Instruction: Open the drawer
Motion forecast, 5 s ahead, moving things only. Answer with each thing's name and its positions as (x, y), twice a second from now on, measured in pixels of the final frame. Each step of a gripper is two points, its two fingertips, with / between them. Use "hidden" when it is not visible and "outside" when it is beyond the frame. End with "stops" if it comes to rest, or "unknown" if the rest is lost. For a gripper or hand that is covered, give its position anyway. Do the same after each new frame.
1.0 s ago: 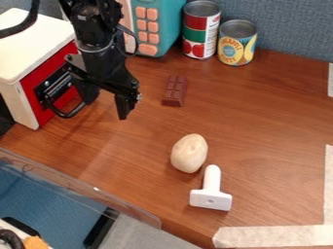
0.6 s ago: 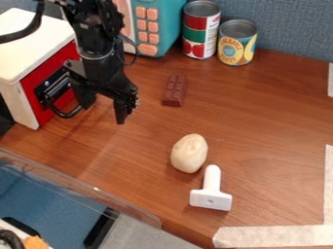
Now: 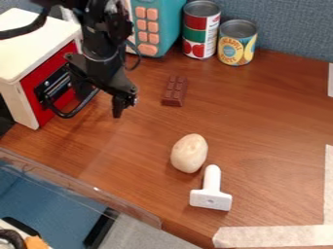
wooden drawer with red front: (32, 72) (32, 72) (32, 72) (33, 72) (38, 75) (53, 83) (63, 87) (74, 92) (82, 96) (85, 98) (88, 100)
black robot gripper: (82, 100)/(117, 117) (79, 99)/(112, 118) (77, 96)/(107, 114) (78, 102)/(105, 117) (88, 110)/(97, 114) (103, 113)/(112, 116) (116, 117)/(125, 120) (129, 121)/(138, 124) (136, 123)/(149, 127) (137, 123)/(156, 128) (137, 123)/(162, 128)

